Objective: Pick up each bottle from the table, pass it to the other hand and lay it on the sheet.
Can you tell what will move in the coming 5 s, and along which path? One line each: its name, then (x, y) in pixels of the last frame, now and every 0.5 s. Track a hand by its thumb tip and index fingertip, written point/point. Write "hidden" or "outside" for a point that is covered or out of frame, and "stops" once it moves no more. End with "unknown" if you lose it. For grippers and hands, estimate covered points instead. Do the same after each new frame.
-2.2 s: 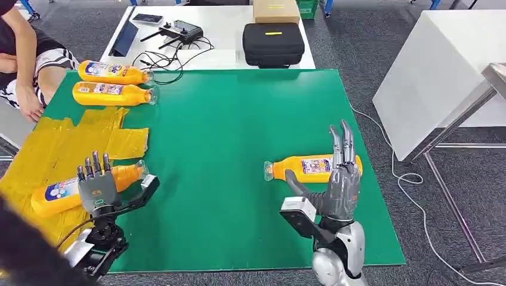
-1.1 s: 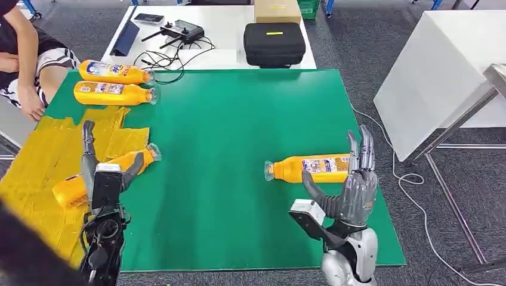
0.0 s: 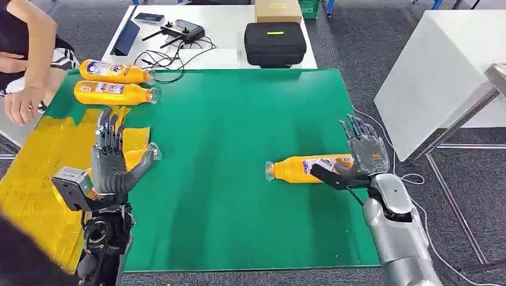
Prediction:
orange juice bottle: (105, 177) (103, 153) (106, 122) (110, 106) (111, 104) (112, 103) (112, 103) (154, 122) (195, 141) (236, 160) (236, 158)
orange juice bottle: (315, 169) (315, 169) (315, 170) (315, 159) (307, 134) (290, 101) (274, 67) stops
orange juice bottle: (114, 94) (115, 94) (117, 92) (118, 89) (119, 87) (120, 87) (120, 86) (120, 87) (119, 88) (119, 88) (131, 107)
left robot hand: (151, 150)/(109, 107) (151, 145)/(109, 102) (152, 138)/(111, 95) (153, 136)/(113, 97) (151, 139)/(111, 102) (148, 145)/(108, 110) (145, 150)/(105, 117) (145, 151)/(104, 118) (145, 153)/(102, 118) (145, 152)/(104, 118) (151, 149)/(110, 114)
right robot hand: (334, 164)/(341, 121) (324, 162)/(327, 119) (317, 165)/(318, 125) (318, 160)/(324, 122) (319, 157)/(326, 119) (312, 167)/(315, 126) (306, 177)/(304, 134) (301, 172)/(302, 129) (295, 167)/(299, 123) (295, 170)/(299, 126) (291, 173)/(294, 128)
human hand on the right: (7, 111)/(19, 125) (16, 130)/(36, 143) (21, 113)/(45, 121) (20, 98)/(40, 104) (19, 97)/(33, 107) (18, 80)/(28, 90) (17, 63)/(24, 72) (76, 94)/(93, 93) (135, 124)/(162, 113) (126, 118)/(148, 120) (111, 112)/(130, 110)
human hand on the left: (23, 56)/(30, 64) (23, 60)/(31, 66) (22, 62)/(30, 71) (20, 60)/(27, 68) (20, 57)/(26, 64) (20, 56)/(27, 64) (20, 55)/(28, 64) (26, 61)/(29, 70) (33, 67)/(30, 76) (36, 66)/(36, 75) (33, 68)/(31, 77)

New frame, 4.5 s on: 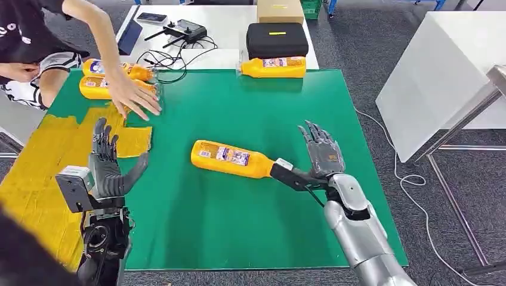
orange juice bottle: (236, 160) (236, 158) (245, 160) (259, 163) (264, 164) (264, 164) (264, 164) (264, 164) (264, 166) (265, 166) (257, 142)
orange juice bottle: (119, 88) (131, 107) (139, 123) (145, 139) (111, 113) (96, 93) (100, 93) (85, 89) stops
left robot hand: (145, 152)/(104, 118) (151, 149)/(110, 114) (155, 146)/(115, 111) (158, 145)/(119, 110) (160, 145)/(120, 109) (162, 142)/(123, 106) (167, 137)/(128, 101) (171, 137)/(132, 99) (175, 137)/(137, 97) (174, 139)/(135, 99) (173, 144)/(134, 103)
right robot hand: (295, 170)/(299, 126) (291, 173)/(294, 128) (283, 175)/(285, 130) (274, 176)/(274, 130) (268, 177)/(266, 131) (271, 178)/(268, 139) (275, 180)/(274, 148) (277, 180)/(275, 152) (279, 180)/(277, 156) (280, 180)/(277, 157) (273, 162)/(269, 129)
human hand on the right: (126, 118)/(148, 120) (111, 112)/(130, 110) (107, 118)/(126, 115) (110, 131)/(132, 130) (77, 107)/(98, 102) (63, 88)/(83, 81) (67, 92)/(87, 82) (49, 89)/(70, 77) stops
human hand on the left: (36, 66)/(36, 75) (33, 68)/(31, 77) (33, 69)/(30, 77) (35, 69)/(32, 77) (31, 64)/(34, 71) (28, 61)/(35, 69) stops

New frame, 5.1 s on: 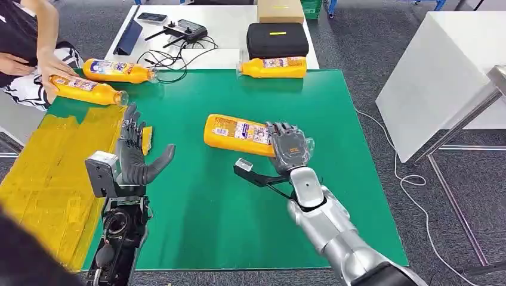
orange juice bottle: (255, 137) (255, 132) (240, 128) (234, 125) (229, 122) (224, 119) (221, 112) (223, 110) (229, 111) (237, 109) (257, 110)
orange juice bottle: (87, 91) (87, 91) (87, 91) (86, 90) (86, 90) (85, 89) (85, 89) (100, 93) (107, 95) (104, 94) (100, 93)
left robot hand: (172, 145)/(134, 104) (174, 145)/(134, 105) (175, 137)/(124, 92) (174, 135)/(129, 90) (174, 133)/(135, 88) (174, 131)/(140, 86) (210, 143)/(194, 102) (227, 149)/(219, 110) (231, 153)/(225, 114) (233, 159)/(230, 119) (229, 168)/(229, 139)
right robot hand: (271, 158)/(267, 123) (271, 152)/(266, 116) (259, 148)/(250, 111) (254, 145)/(245, 108) (250, 143)/(240, 105) (246, 141)/(236, 102) (243, 134)/(233, 93) (243, 133)/(235, 91) (248, 133)/(241, 93) (255, 132)/(250, 94) (273, 134)/(269, 95)
human hand on the right: (52, 91)/(72, 79) (52, 91)/(72, 79) (52, 91)/(72, 79) (52, 90)/(72, 78) (52, 89)/(71, 77) (51, 88)/(71, 77) (51, 88)/(71, 77) (66, 91)/(85, 80) (74, 93)/(92, 82) (70, 93)/(88, 83) (66, 90)/(83, 81)

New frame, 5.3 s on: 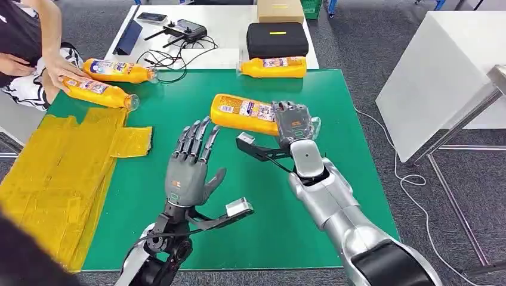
orange juice bottle: (263, 118) (248, 130) (240, 132) (232, 133) (227, 128) (233, 129) (220, 159) (216, 159) (212, 159) (209, 159) (224, 147)
left robot hand: (223, 167)/(218, 126) (221, 169)/(216, 126) (221, 172)/(212, 130) (219, 174)/(208, 133) (215, 176)/(207, 133) (216, 178)/(209, 136) (217, 185)/(213, 137) (218, 182)/(215, 137) (220, 180)/(217, 137) (222, 178)/(218, 137) (226, 174)/(215, 131)
right robot hand: (277, 139)/(274, 102) (265, 148)/(257, 112) (259, 151)/(249, 114) (252, 152)/(241, 115) (248, 147)/(236, 108) (254, 146)/(241, 109) (241, 170)/(227, 140) (239, 169)/(224, 137) (237, 168)/(222, 135) (235, 167)/(219, 132) (240, 161)/(217, 127)
human hand on the right: (63, 90)/(81, 81) (63, 90)/(81, 81) (62, 90)/(80, 80) (61, 89)/(79, 79) (61, 89)/(79, 79) (54, 84)/(72, 77) (21, 57)/(37, 69) (14, 58)/(29, 69) (8, 59)/(21, 69) (2, 60)/(13, 70) (2, 55)/(6, 69)

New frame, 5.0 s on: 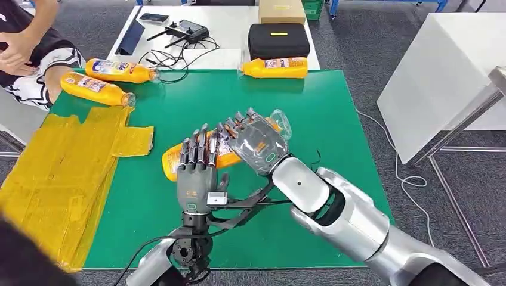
orange juice bottle: (224, 147) (227, 143) (227, 145) (222, 148) (212, 151) (179, 145) (169, 145) (141, 161) (117, 167) (85, 172) (65, 178)
left robot hand: (226, 174)/(215, 131) (207, 166)/(201, 112) (207, 169)/(202, 121) (204, 171)/(197, 127) (196, 173)/(187, 131) (169, 170)/(155, 134) (160, 172)/(144, 137) (130, 178)/(120, 149) (106, 179)/(98, 152) (76, 189)/(64, 160) (58, 197)/(41, 166)
right robot hand: (240, 161)/(217, 127) (240, 159)/(221, 125) (241, 160)/(221, 126) (236, 162)/(215, 129) (225, 171)/(199, 132) (201, 200)/(170, 148) (184, 218)/(160, 155) (214, 208)/(207, 138) (250, 196)/(257, 131) (283, 192)/(294, 136) (294, 190)/(306, 137)
human hand on the right: (2, 55)/(6, 69) (2, 57)/(12, 70) (2, 60)/(8, 72) (4, 69)/(6, 81) (8, 82)/(11, 93) (13, 90)/(19, 99) (13, 90)/(20, 100) (12, 90)/(19, 100) (11, 90)/(18, 100) (10, 92)/(16, 102) (9, 93)/(16, 103)

